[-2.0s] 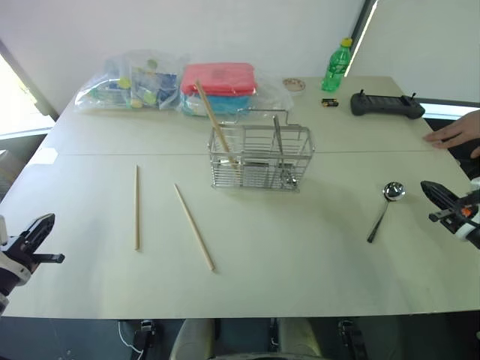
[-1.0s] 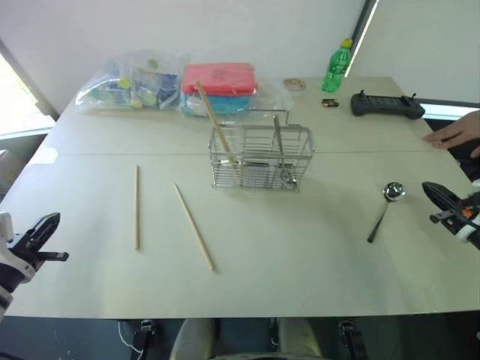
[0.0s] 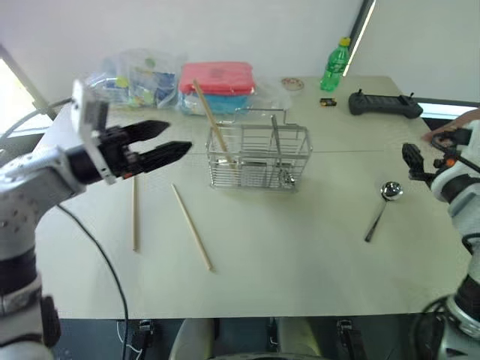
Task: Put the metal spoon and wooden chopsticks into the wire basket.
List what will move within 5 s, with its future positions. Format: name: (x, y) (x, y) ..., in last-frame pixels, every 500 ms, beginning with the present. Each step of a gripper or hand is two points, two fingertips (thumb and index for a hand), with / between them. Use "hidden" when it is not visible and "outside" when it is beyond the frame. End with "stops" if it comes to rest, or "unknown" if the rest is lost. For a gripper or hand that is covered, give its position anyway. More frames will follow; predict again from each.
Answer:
metal spoon: (383, 208) (380, 206) (378, 205) (376, 204) (380, 183) (388, 148) (395, 112) (337, 100) (291, 133) (264, 152) (268, 151)
wooden chopstick: (135, 209) (131, 210) (130, 210) (129, 210) (127, 211) (125, 212) (122, 213) (122, 213) (122, 213) (123, 212) (126, 210)
wooden chopstick: (192, 227) (189, 228) (188, 228) (186, 228) (185, 228) (183, 229) (181, 229) (181, 229) (181, 229) (181, 229) (185, 227)
left gripper: (170, 124)/(192, 144) (230, 121)/(244, 150) (252, 128)/(263, 162) (261, 144)/(266, 184) (260, 147)/(264, 190) (255, 140)/(260, 183) (250, 133)/(257, 175) (234, 125)/(245, 165) (221, 121)/(236, 158) (194, 123)/(213, 155) (108, 165)/(132, 179)
right gripper: (403, 148)/(409, 144) (385, 189)/(403, 186) (377, 204)/(396, 204) (372, 208)/(383, 209) (376, 186)/(383, 186) (384, 146)/(389, 147) (391, 107)/(396, 107) (338, 76)/(352, 73) (298, 83)/(324, 78) (290, 87)/(323, 80) (306, 144)/(324, 118)
human hand: (469, 155)/(431, 145) (466, 152)/(427, 143) (462, 150)/(424, 141) (461, 149)/(423, 140) (459, 147)/(421, 139) (456, 145)/(418, 138) (453, 142)/(415, 137) (453, 143)/(415, 137) (452, 144)/(414, 137) (453, 145)/(415, 137) (458, 148)/(420, 139)

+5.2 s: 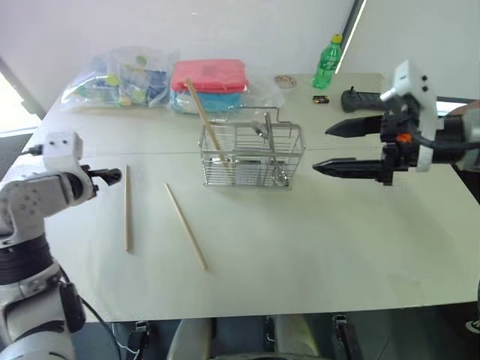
metal spoon: (270, 151) (271, 151) (273, 152) (275, 152) (277, 151) stops
wooden chopstick: (127, 209) (128, 208) (129, 206) (155, 148) (211, 71) (212, 114) (212, 114) (215, 114) stops
left gripper: (73, 182)/(99, 188) (113, 196)/(135, 199) (122, 193)/(132, 194) (150, 119)/(156, 120) (208, 6)/(218, 8) (221, 27)/(254, 28) (163, 64)/(199, 69) (106, 138)/(137, 148) (129, 160)/(156, 166) (152, 181)/(174, 183) (167, 193)/(182, 192)
right gripper: (312, 166)/(325, 133) (312, 172)/(324, 136) (309, 170)/(324, 136) (306, 169)/(322, 139) (305, 166)/(324, 138) (308, 159)/(329, 131) (308, 160)/(329, 134) (304, 164)/(324, 139) (300, 162)/(321, 138) (296, 161)/(318, 138) (293, 160)/(316, 137)
human hand: (461, 149)/(422, 140) (461, 150)/(423, 141) (464, 151)/(426, 141) (466, 150)/(427, 140) (467, 149)/(428, 139) (468, 149)/(429, 139) (469, 151)/(429, 140) (472, 154)/(430, 143) (473, 154)/(432, 144) (475, 154)/(434, 144) (477, 155)/(436, 146)

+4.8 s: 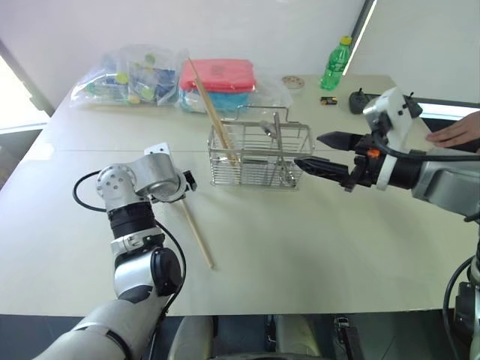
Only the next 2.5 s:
wooden chopstick: (193, 225) (188, 223) (171, 178) (160, 58) (226, 26) (238, 71)
left gripper: (167, 194)/(185, 193) (168, 191)/(178, 190) (150, 142)/(155, 142) (127, 5)/(132, 7) outside (239, 20)/(241, 24)
right gripper: (293, 160)/(316, 138) (293, 159)/(315, 137) (294, 157)/(317, 136) (301, 157)/(323, 135) (307, 155)/(330, 136) (312, 153)/(337, 136)

